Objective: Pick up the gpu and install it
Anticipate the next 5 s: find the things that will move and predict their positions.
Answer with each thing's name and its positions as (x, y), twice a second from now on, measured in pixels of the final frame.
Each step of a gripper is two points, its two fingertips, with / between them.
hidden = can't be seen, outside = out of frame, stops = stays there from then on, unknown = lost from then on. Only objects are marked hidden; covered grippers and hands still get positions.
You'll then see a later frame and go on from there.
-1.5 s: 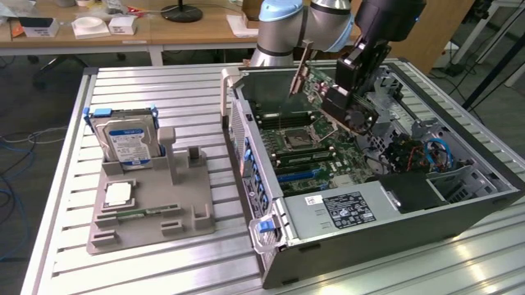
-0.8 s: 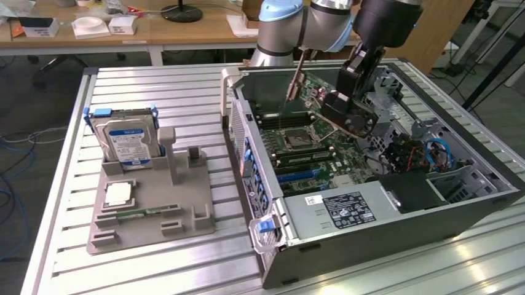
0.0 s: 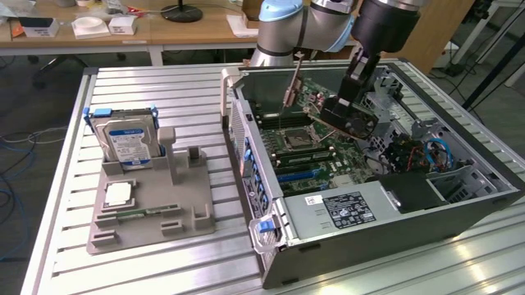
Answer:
graphics card with black cooler: (329, 107) (328, 110) (328, 112) (327, 115) (326, 119) (325, 123) (324, 127) (323, 130) (322, 132) (321, 134) (319, 136)
gripper: (342, 110)/(339, 115) (341, 110)/(338, 115) (340, 112)/(338, 117) (339, 116)/(338, 121) (338, 120)/(337, 126) (336, 124)/(337, 130) (335, 127)/(337, 133) (334, 130)/(336, 136) (333, 134)/(336, 139) stops

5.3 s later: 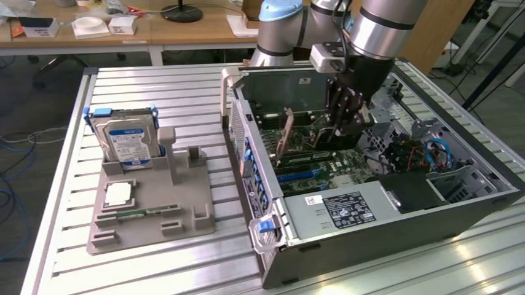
graphics card with black cooler: (319, 137) (318, 141) (318, 143) (316, 146) (311, 149) (307, 152) (306, 153) (304, 157) (302, 160) stops
gripper: (329, 135)/(332, 141) (328, 138)/(332, 144) (331, 139)/(335, 145) (324, 142)/(328, 148) (319, 145)/(322, 151) (315, 149)/(318, 155) (313, 150)/(317, 156) (310, 154)/(313, 159) (308, 157)/(311, 163) stops

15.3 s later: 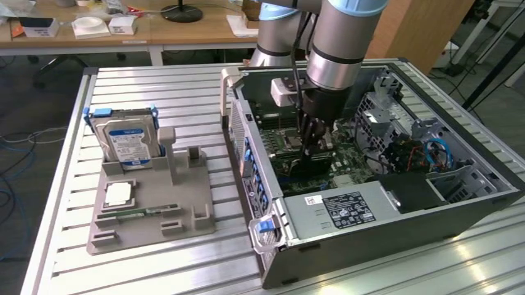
gripper: (303, 158)/(305, 161) (304, 159)/(304, 159) (304, 159)/(304, 159) (304, 159)/(304, 159) (304, 161)/(304, 162) (303, 158)/(304, 159) (299, 158)/(299, 158) (294, 155)/(294, 155) (288, 155)/(288, 155) (286, 155)/(286, 155) (283, 154)/(283, 154)

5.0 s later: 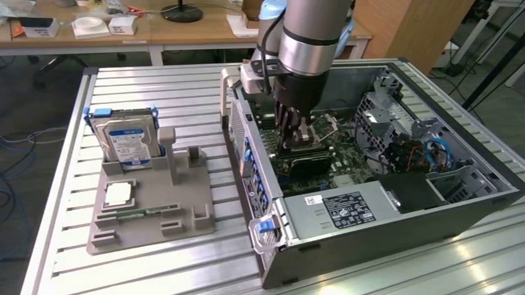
gripper: (283, 154)/(283, 154) (280, 152)/(280, 152) (271, 151)/(271, 151) (269, 151)/(269, 151) (267, 153)/(267, 154) (267, 154)/(267, 155) (268, 150)/(268, 150) (266, 154)/(266, 154) (266, 158)/(266, 158) (269, 154)/(269, 155) (281, 152)/(281, 153)

